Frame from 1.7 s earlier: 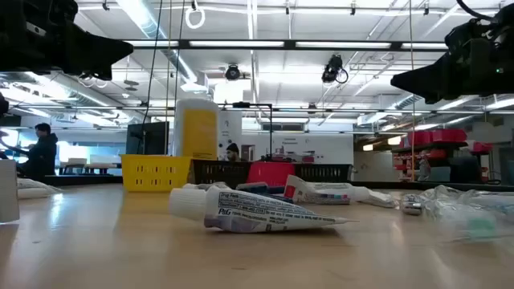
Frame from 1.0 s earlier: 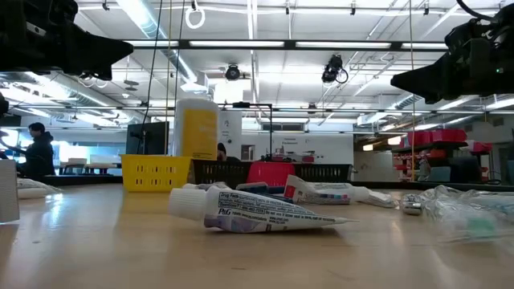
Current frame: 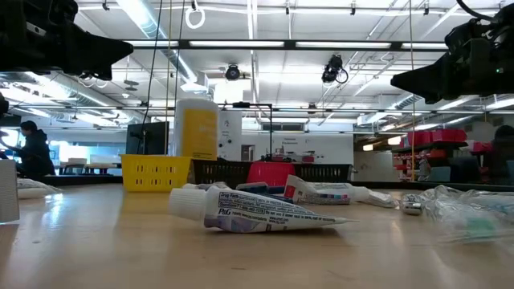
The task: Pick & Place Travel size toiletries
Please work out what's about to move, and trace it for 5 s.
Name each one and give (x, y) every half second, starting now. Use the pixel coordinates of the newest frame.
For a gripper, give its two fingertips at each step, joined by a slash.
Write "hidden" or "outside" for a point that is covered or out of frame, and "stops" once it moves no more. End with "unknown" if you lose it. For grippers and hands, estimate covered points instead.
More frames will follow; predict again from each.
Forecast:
plastic-wrapped blue toothbrush: (29, 189) (29, 189) (29, 189) (29, 189) (29, 189) (29, 189) (25, 188) (20, 186) (22, 187) (48, 172) (89, 147)
robot's left gripper: (133, 49)/(131, 48) (126, 37)/(124, 35) (140, 23)/(136, 16) (158, 70)/(159, 63) (141, 85)/(144, 74) (26, 106)/(38, 97) outside outside outside/(5, 163) outside (31, 193)/(34, 193)
robot's right gripper: (393, 80)/(391, 83) (390, 87)/(390, 88) (396, 55)/(393, 60) (404, 25)/(400, 33) (396, 53)/(393, 59) (391, 90)/(390, 93) (391, 86)/(389, 91) (387, 89)/(384, 98) (384, 91)/(381, 99) (381, 94)/(380, 101) (378, 92)/(373, 101)

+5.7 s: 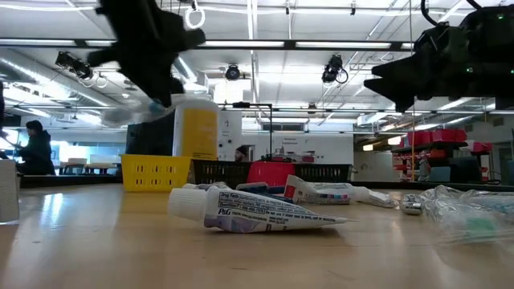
plastic-wrapped blue toothbrush: (148, 111) (159, 138) (162, 164) (159, 170) stops
dark blue disposable razor: (263, 193) (263, 193) (263, 193) (263, 193) (263, 193) (263, 193) (263, 193) (263, 193) (260, 195) (259, 197) (251, 178)
robot's left gripper: (167, 107)/(170, 107) (194, 126)/(196, 126) (175, 160)/(178, 160) (177, 145)/(185, 146) (205, 95)/(213, 93) (206, 86)/(213, 83) (256, 75)/(256, 67) (281, 116)/(278, 110) (275, 186)/(266, 190) (254, 205)/(247, 208) (243, 207)/(240, 208)
robot's right gripper: (371, 70)/(364, 82) (359, 65)/(350, 77) (344, 94)/(337, 104) (348, 109)/(338, 121) (351, 112)/(343, 125) (320, 136)/(320, 144) (321, 149)/(323, 156) (331, 162)/(333, 168) (341, 173)/(342, 176) stops

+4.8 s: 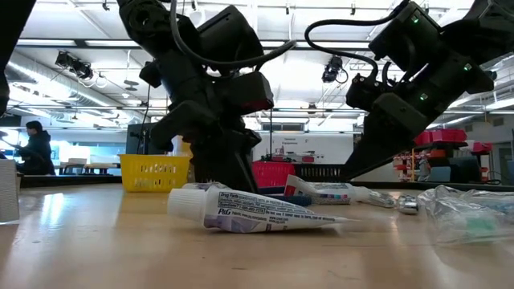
dark blue disposable razor: (259, 197) (238, 149) (230, 126) (223, 152) hidden hidden hidden hidden hidden hidden hidden
plastic-wrapped red toothbrush: (215, 192) (196, 192) stops
robot's left gripper: (247, 208)/(245, 209) (236, 153)/(235, 153) (236, 122)/(238, 122) (221, 155)/(224, 155) (218, 167)/(222, 167) (224, 158)/(233, 158) (207, 124)/(216, 124) (195, 120)/(199, 118) (201, 137)/(202, 132) (204, 142)/(204, 137) (204, 141)/(205, 137)
robot's right gripper: (343, 175)/(344, 178) (343, 175)/(343, 177) (340, 171)/(341, 175) (341, 172)/(341, 176) (341, 172)/(341, 175) (341, 172)/(341, 175) (341, 172)/(341, 175) (352, 172)/(346, 178) (366, 174)/(348, 175) (364, 205)/(348, 201) (364, 205)/(354, 203)

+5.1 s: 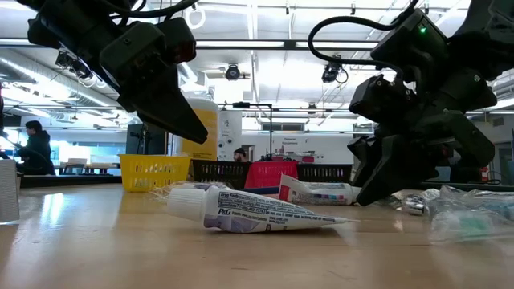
white and red toothpaste tube: (321, 191) (308, 153) (290, 124) (270, 132) (266, 162) (269, 173) hidden hidden hidden hidden hidden
black plastic basket: (323, 178) (323, 178) (323, 178) (323, 178) (327, 178) (334, 178) stops
robot's left gripper: (204, 141)/(205, 137) (204, 141)/(205, 137) (199, 103)/(202, 98) (195, 90)/(199, 88) (192, 94)/(196, 92) stops
robot's right gripper: (364, 205)/(354, 203) (360, 201)/(354, 200) (299, 111)/(301, 112) (281, 150)/(284, 149) (279, 165)/(283, 165) (277, 163)/(282, 162) (272, 140)/(279, 140) (306, 143)/(306, 143) (374, 159)/(350, 158) (409, 164)/(371, 160) (405, 189)/(365, 182)

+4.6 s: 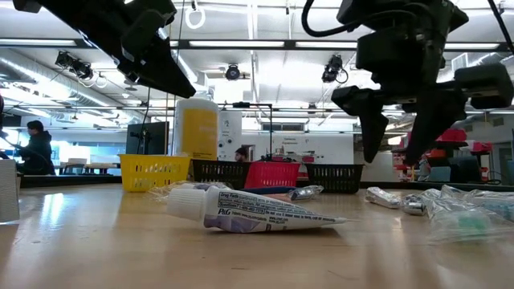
wrapped silver nail clipper: (384, 198) (384, 198) (380, 198) (373, 188) (360, 165) (347, 142) (340, 144) (339, 164) (341, 177) hidden hidden
robot's right gripper: (409, 164)/(371, 160) (398, 196)/(361, 187) (388, 198)/(363, 193) (382, 206)/(362, 200) (382, 210)/(371, 207) (349, 154)/(343, 152) (334, 138)/(333, 137) (333, 172)/(333, 172) (334, 184)/(334, 183) (336, 169)/(336, 166) (332, 130)/(330, 135)

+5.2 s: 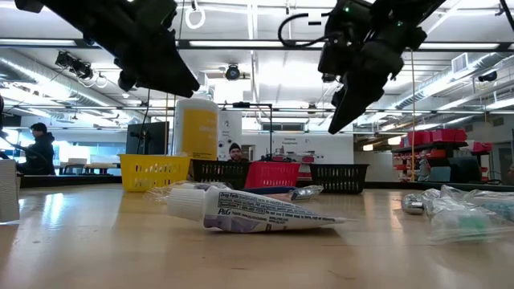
plastic-wrapped red toothbrush: (196, 192) (196, 192) (196, 192) (197, 192) (197, 190) (185, 176) (175, 162) (166, 147) (163, 154) (162, 166) (167, 165)
robot's left gripper: (192, 94)/(199, 88) (216, 124)/(225, 118) (202, 170)/(215, 168) (194, 185)/(209, 184) (193, 202)/(202, 202) (195, 171)/(199, 170) (187, 118)/(190, 117) (176, 140)/(180, 141) (161, 159)/(166, 160) (158, 163)/(170, 166) (174, 138)/(187, 142)
robot's right gripper: (337, 126)/(333, 131) (346, 118)/(338, 126) (343, 117)/(336, 125) stops

